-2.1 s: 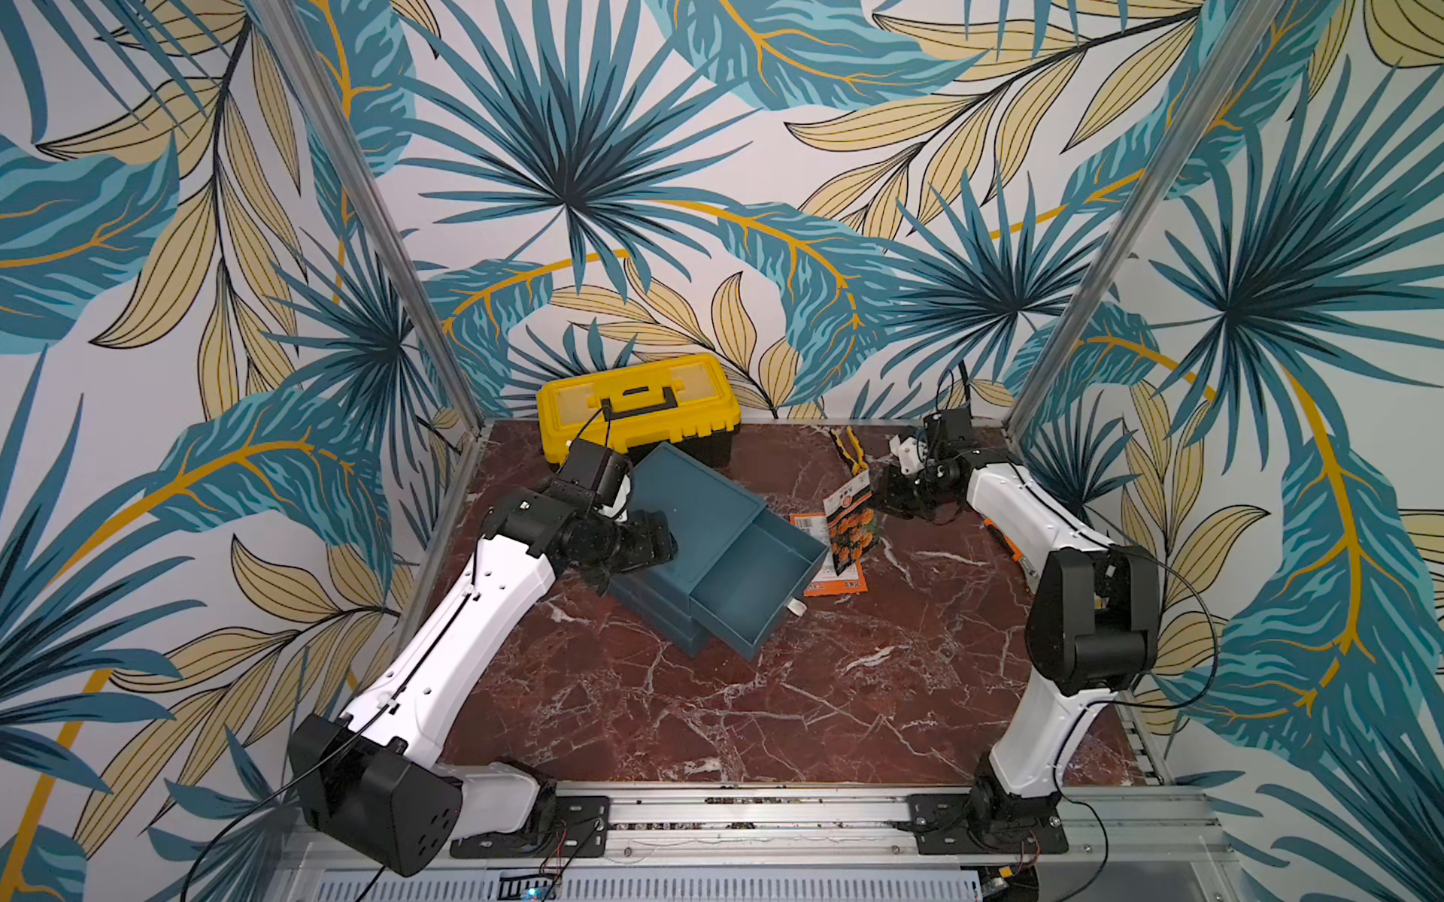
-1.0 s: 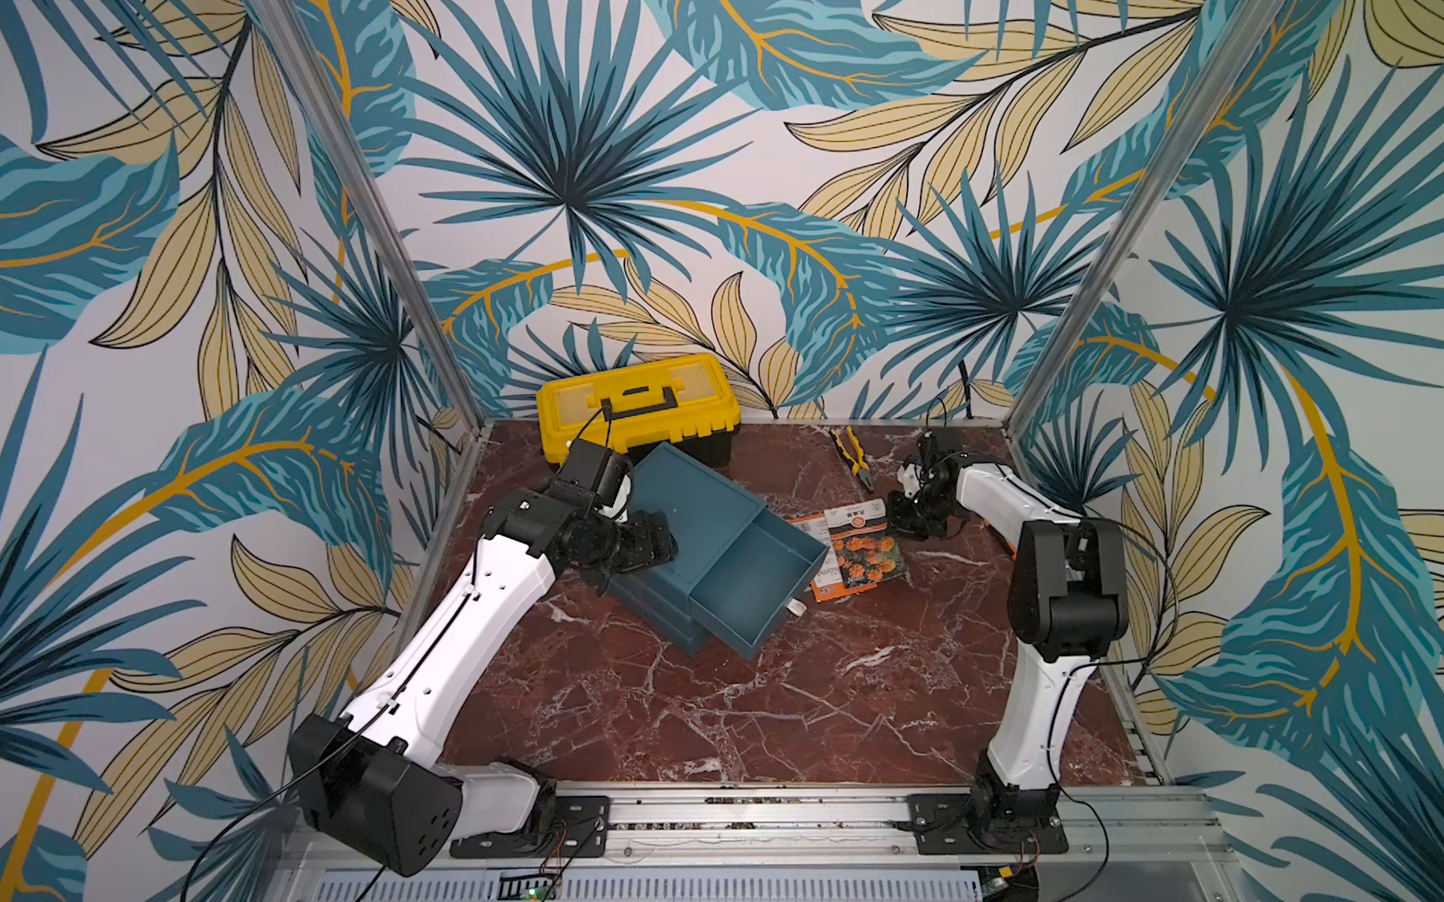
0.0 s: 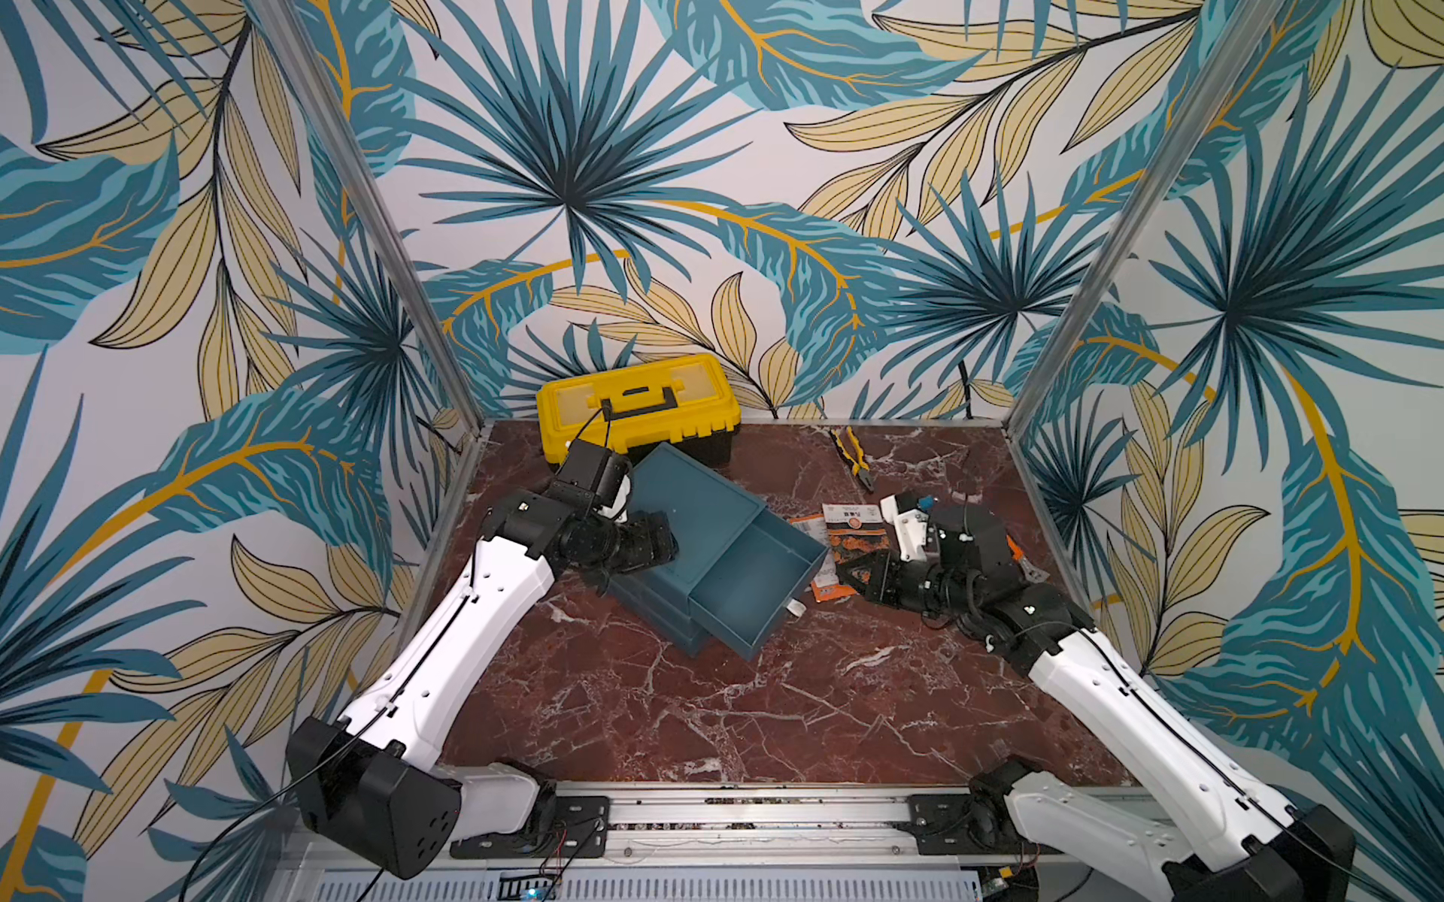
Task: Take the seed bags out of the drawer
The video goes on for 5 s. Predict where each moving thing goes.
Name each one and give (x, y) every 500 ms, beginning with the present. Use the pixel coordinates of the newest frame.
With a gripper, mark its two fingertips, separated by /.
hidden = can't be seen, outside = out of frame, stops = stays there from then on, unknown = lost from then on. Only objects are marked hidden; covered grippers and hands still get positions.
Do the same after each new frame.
teal drawer: (751, 580) (750, 578) (733, 565) (704, 543) (683, 527) stops
teal drawer: (688, 557) (688, 557) (688, 557) (685, 555) (680, 551) (679, 550) (679, 550) (679, 550) (679, 550) (689, 558) (711, 575)
robot's right gripper: (839, 569)/(843, 570) (806, 583)/(808, 583) (784, 578)/(786, 579) (737, 550)/(738, 551) (717, 538)/(720, 540) (736, 564)/(748, 570) (722, 577)/(733, 586) (718, 573)/(726, 581) (717, 575)/(721, 579) (719, 578)/(720, 578) (749, 597)/(749, 598)

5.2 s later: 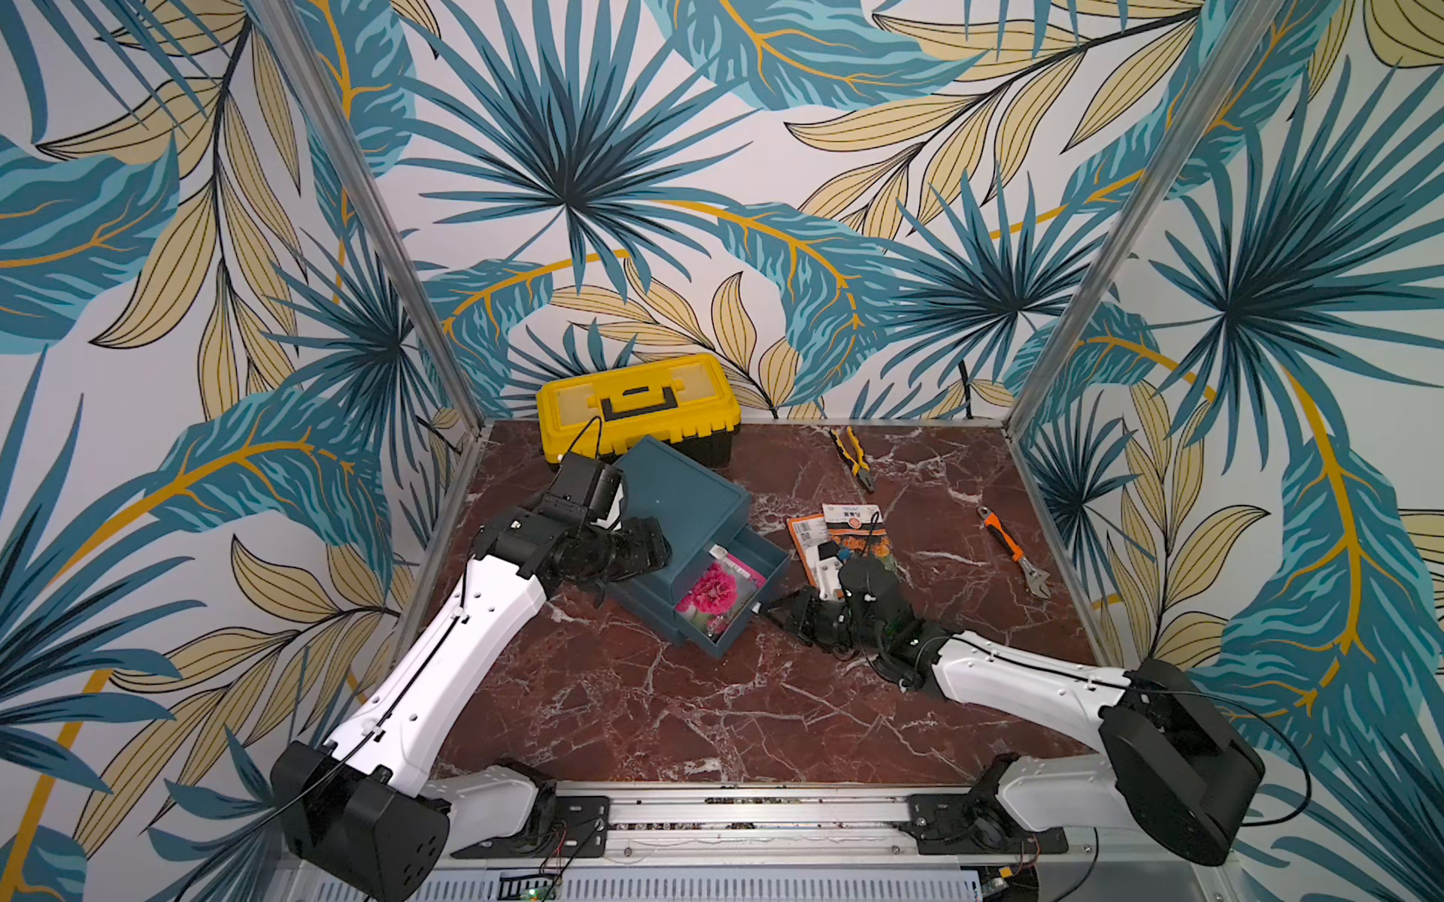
robot's right gripper: (761, 610)/(762, 611) (778, 619)/(778, 619) (783, 624)/(783, 624) (788, 626)/(789, 626) (782, 626)/(792, 633) (806, 623)/(835, 633) (771, 574)/(796, 562) (751, 575)/(776, 560) (748, 576)/(764, 566) (746, 586)/(761, 577) (744, 588)/(759, 578)

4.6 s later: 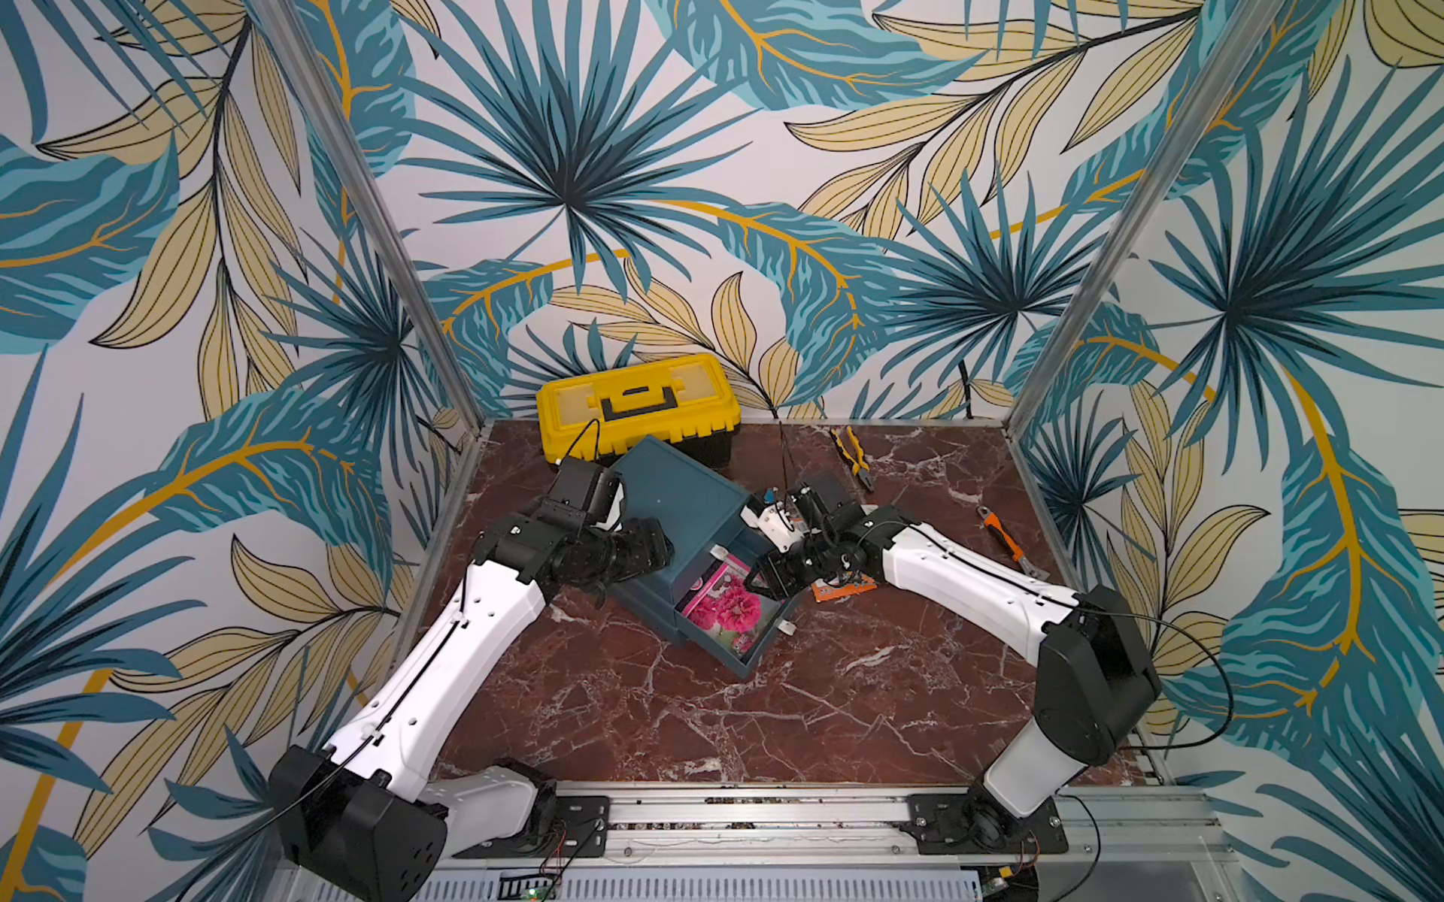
robot's right gripper: (746, 586)/(761, 577) (743, 588)/(759, 578) (742, 583)/(759, 574) (749, 553)/(769, 552) (749, 555)/(773, 561) (755, 550)/(781, 558) (793, 581)/(816, 591) (790, 607)/(804, 617) (790, 615)/(803, 628) (786, 616)/(795, 628) (789, 622)/(790, 624)

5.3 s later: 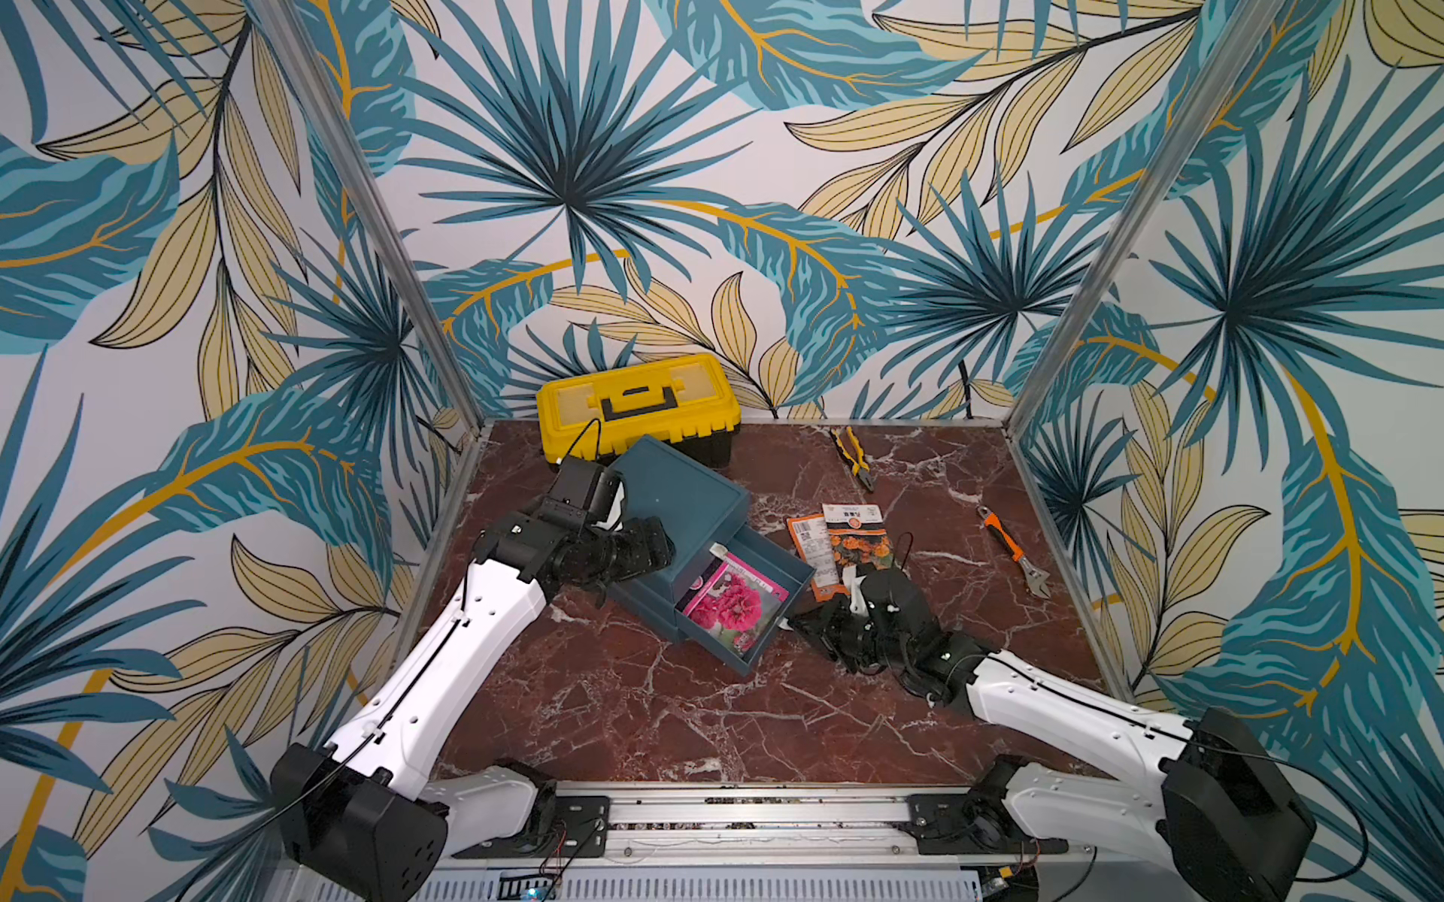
robot's right gripper: (791, 622)/(791, 623) (803, 632)/(803, 633) (798, 630)/(807, 641) (824, 631)/(848, 646) (770, 570)/(793, 561) (753, 597)/(770, 587) (749, 604)/(769, 593) (742, 596)/(765, 584) (741, 599)/(765, 586) (738, 602)/(755, 593) (738, 604)/(746, 600)

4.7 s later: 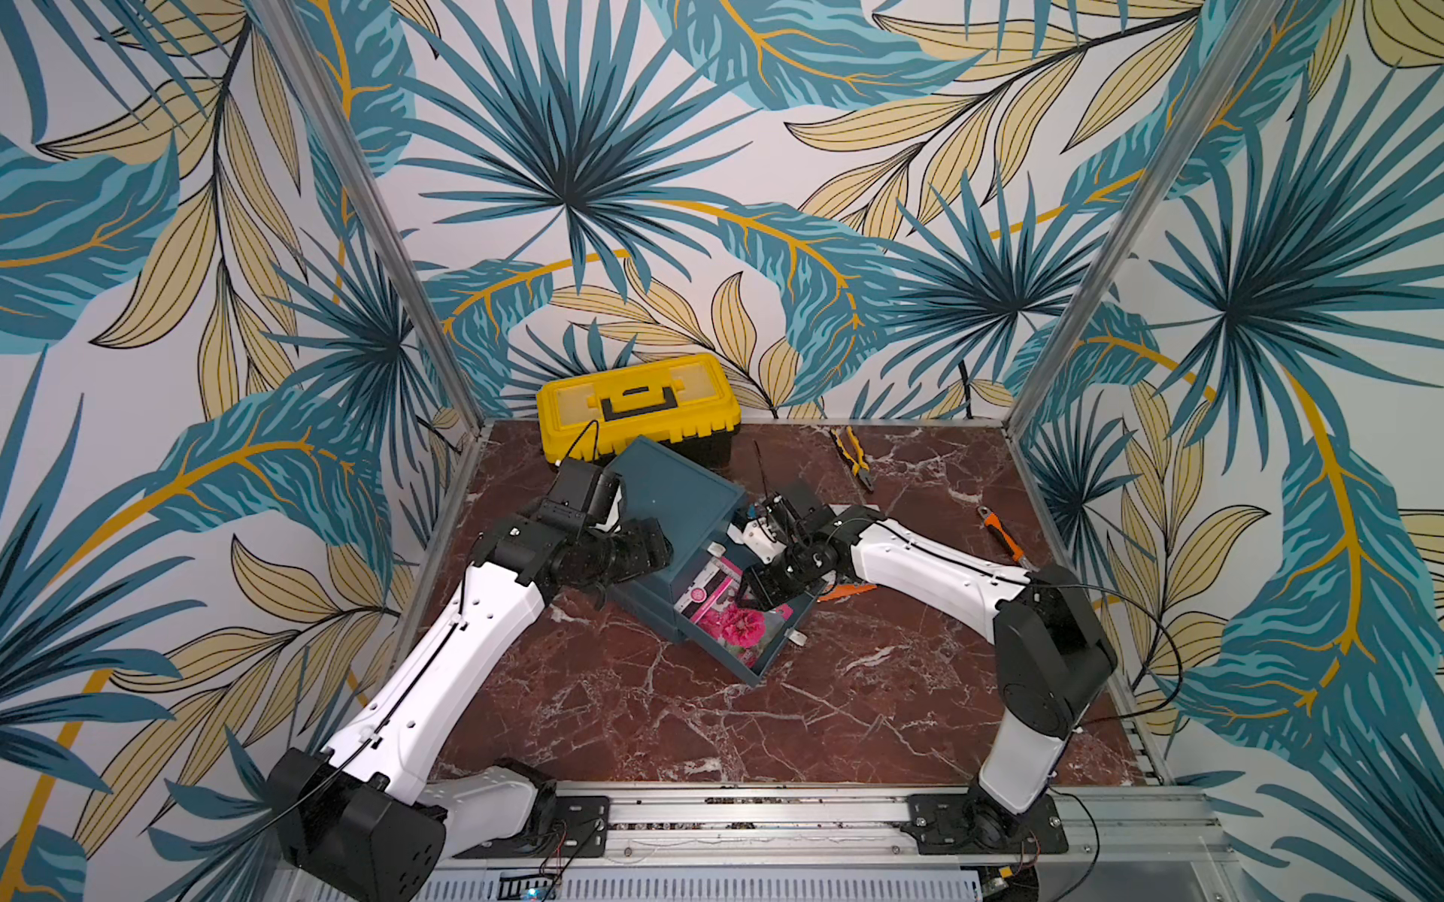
pink flower seed bag: (736, 609) (734, 613) (733, 609) (733, 601) (735, 596) (749, 593) (767, 591) (820, 577) (843, 601) (860, 631) (870, 650)
robot's right gripper: (737, 603)/(751, 597) (744, 600)/(745, 600) (750, 591)/(751, 591) (747, 571)/(747, 571) (751, 566)/(751, 566) (769, 570)/(770, 570) (787, 568)/(787, 568) (843, 558)/(843, 558) (894, 604)/(895, 604) (896, 621)/(897, 621) (899, 645)/(900, 646)

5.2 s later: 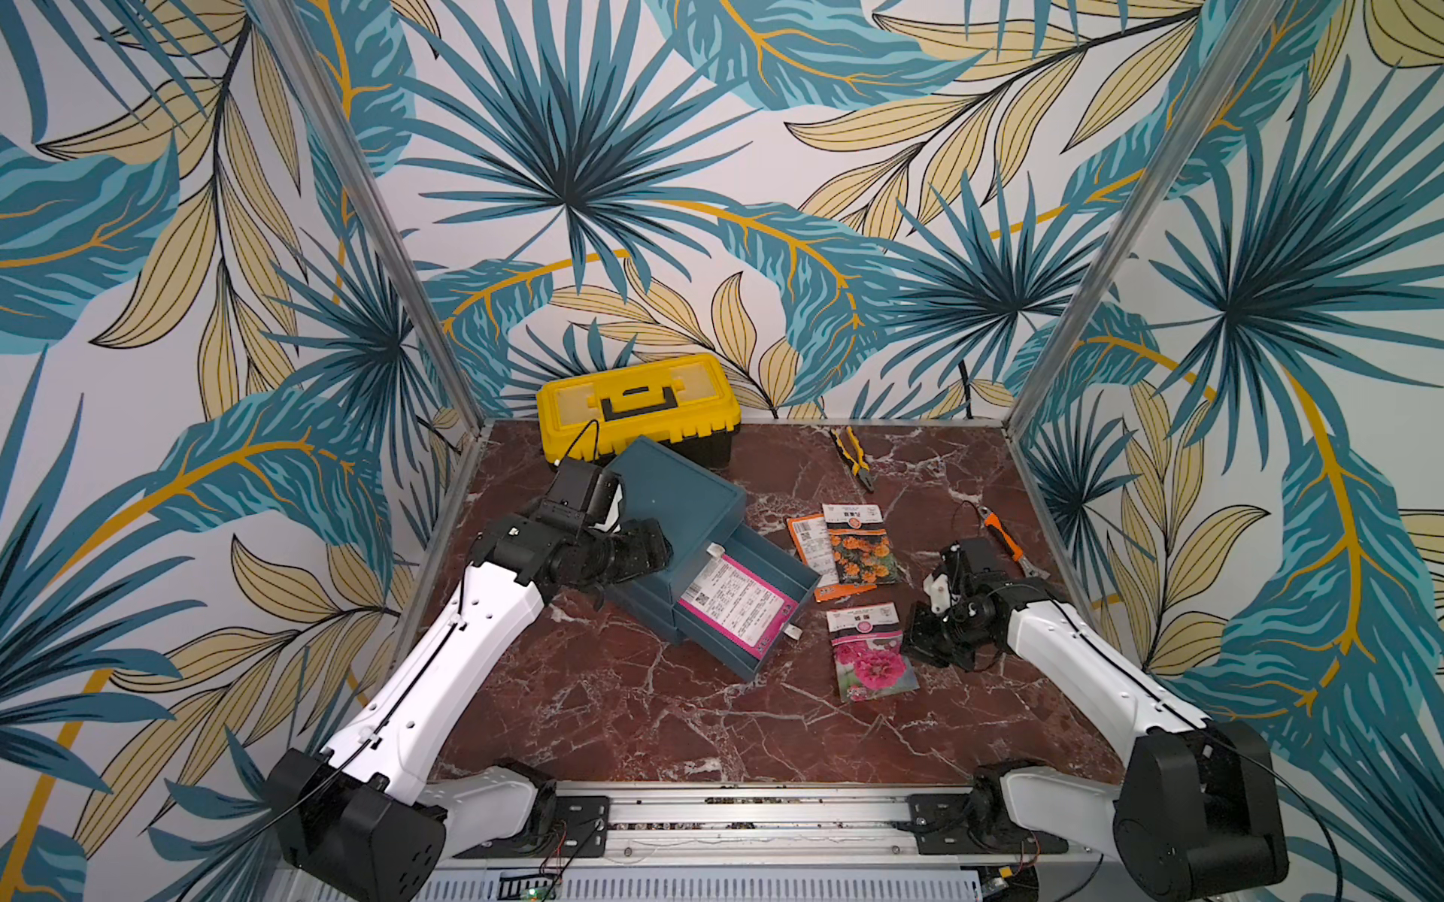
robot's right gripper: (902, 651)/(904, 652) (905, 611)/(923, 619) (828, 535)/(846, 536) (761, 571)/(782, 564) (752, 580)/(778, 570) (745, 582)/(772, 571) stops

